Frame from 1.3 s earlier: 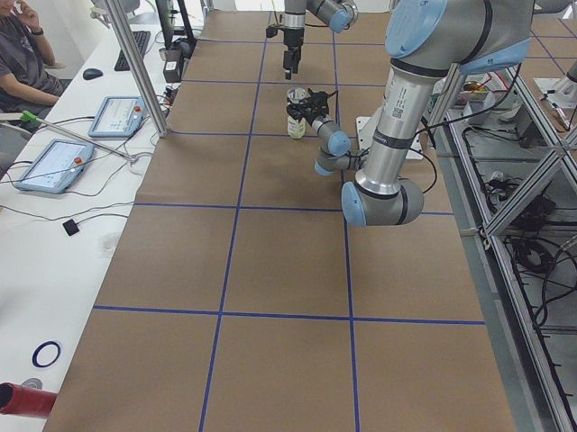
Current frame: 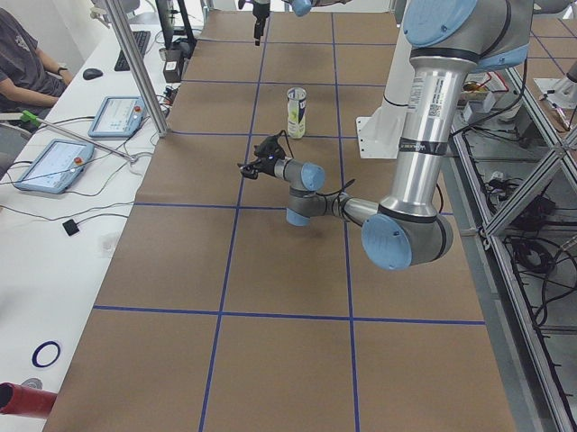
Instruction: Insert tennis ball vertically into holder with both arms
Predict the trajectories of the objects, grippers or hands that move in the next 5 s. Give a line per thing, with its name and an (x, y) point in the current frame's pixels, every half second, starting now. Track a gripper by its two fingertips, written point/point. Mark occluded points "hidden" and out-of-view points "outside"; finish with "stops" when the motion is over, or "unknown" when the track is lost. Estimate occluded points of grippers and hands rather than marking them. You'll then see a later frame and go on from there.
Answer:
robot's left gripper: (239, 163)/(255, 147) (212, 217)/(226, 197) (213, 266)/(227, 243) (225, 281)/(235, 254) (238, 284)/(243, 255) (248, 287)/(255, 258) (252, 295)/(263, 267) (255, 298)/(265, 269) (256, 295)/(267, 266) (255, 294)/(266, 266) (246, 289)/(258, 262)
robot's right gripper: (259, 45)/(262, 36) (249, 39)/(252, 30) (252, 31)/(254, 23) (262, 29)/(263, 21) (267, 30)/(267, 22) (267, 28)/(268, 21) (270, 26)/(270, 18) (271, 25)/(271, 17) (271, 24)/(271, 16) (275, 24)/(274, 16) (276, 24)/(275, 17)

